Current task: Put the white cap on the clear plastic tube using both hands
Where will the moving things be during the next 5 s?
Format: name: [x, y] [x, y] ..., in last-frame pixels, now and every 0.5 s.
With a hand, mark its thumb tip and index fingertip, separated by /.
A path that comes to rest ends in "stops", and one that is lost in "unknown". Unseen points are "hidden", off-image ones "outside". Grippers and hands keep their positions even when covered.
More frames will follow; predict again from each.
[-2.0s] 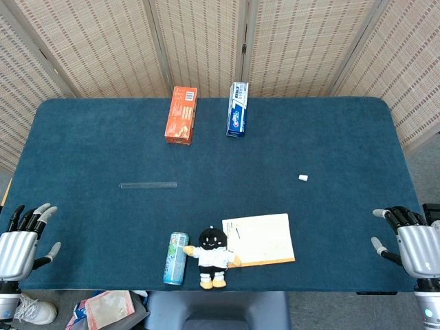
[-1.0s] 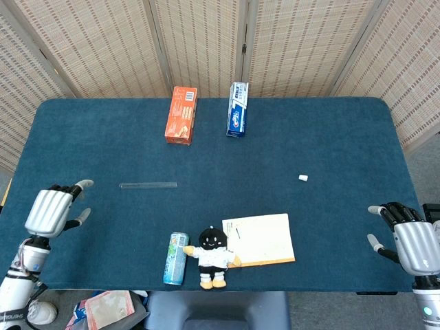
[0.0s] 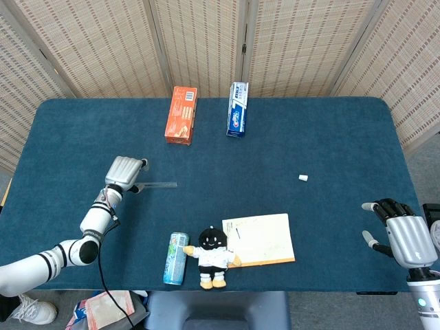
clear plastic tube: [148, 185] [148, 185] [148, 185] [148, 185] [148, 186] [148, 185] [146, 184] [140, 185] [136, 189] [135, 191] [135, 193]
left robot hand: [142, 186]/[147, 168] [154, 188]/[157, 176] [156, 190]/[159, 179] [156, 189]/[158, 180] [155, 189]/[157, 181] [156, 188]/[157, 180] [154, 187]/[156, 179] [150, 189]/[151, 180] [146, 193]/[147, 185] [145, 196]/[146, 188] [145, 197]/[146, 190]
right robot hand: [364, 232]/[362, 206] [365, 232]/[364, 205] [368, 232]/[367, 206] [369, 232]/[368, 206] [370, 232]/[369, 206] [371, 231]/[370, 205] [369, 222]/[365, 200] [359, 204]/[349, 190] [343, 190]/[332, 182] [332, 184]/[323, 176] [317, 184]/[309, 176]

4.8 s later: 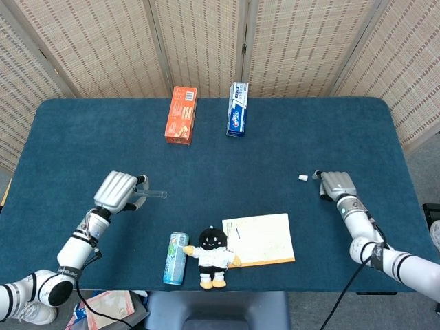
clear plastic tube: [135, 192] [135, 193] [135, 195] [135, 195] [135, 195] [135, 196] [135, 197] [134, 197] [134, 198] [138, 194] [154, 192]
small white cap: [303, 177] [298, 177] [293, 175] [293, 175] [293, 175] [293, 175] [293, 175] [294, 175] [293, 175] [282, 172] [252, 171]
left robot hand: [145, 197]/[146, 189] [145, 198]/[146, 190] [146, 199]/[146, 191] [146, 199]/[146, 191] [145, 200]/[146, 192] [146, 201]/[146, 193] [145, 201]/[146, 193] [145, 201]/[146, 194] [145, 202]/[146, 194] [149, 198]/[150, 189] [164, 196]/[165, 186]
right robot hand: [322, 184]/[313, 177] [311, 183]/[303, 176] [305, 180]/[296, 173] [309, 174]/[300, 163] [305, 181]/[300, 153] [301, 181]/[298, 163] [296, 179]/[296, 169] [292, 178]/[292, 170] [291, 178]/[292, 171] [280, 175]/[281, 168] [252, 175]/[250, 167]

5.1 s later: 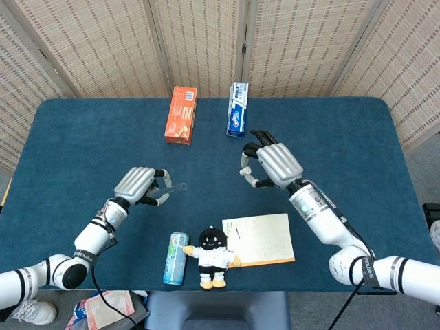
clear plastic tube: [158, 192] [169, 195] [176, 197] [178, 198] [181, 199] [182, 199] [182, 200] [182, 201] [184, 199] [163, 190] [150, 183]
small white cap: [245, 171] [219, 182] [212, 186] [212, 188] [212, 190] [212, 192] [210, 193] [209, 194] [213, 196] [196, 191] [181, 186]
left robot hand: [168, 195]/[169, 186] [179, 197]/[180, 187] [185, 199]/[187, 190] [187, 200]/[189, 191] [189, 201]/[190, 192] [190, 202]/[191, 193] [191, 203]/[192, 194] [192, 203]/[193, 194] [191, 202]/[192, 194] [173, 195]/[174, 186] [158, 188]/[159, 180]
right robot hand: [246, 175]/[243, 166] [221, 186]/[218, 177] [214, 191]/[210, 182] [214, 193]/[210, 183] [213, 194]/[209, 185] [213, 196]/[209, 187] [211, 197]/[208, 188] [209, 198]/[206, 189] [209, 197]/[209, 192] [225, 187]/[226, 183] [258, 176]/[259, 172]

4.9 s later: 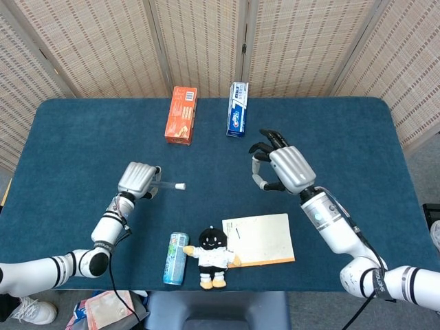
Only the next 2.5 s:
left robot hand: [157, 188]/[158, 180] [162, 188]/[164, 180] [165, 192]/[168, 180] [141, 190]/[144, 173] [114, 193]/[116, 170] [81, 210]/[80, 181]
right robot hand: [254, 176]/[255, 173] [276, 175]/[277, 171] [280, 172]/[281, 169] [307, 179]/[306, 176] [334, 190]/[331, 183] [360, 210]/[354, 188]

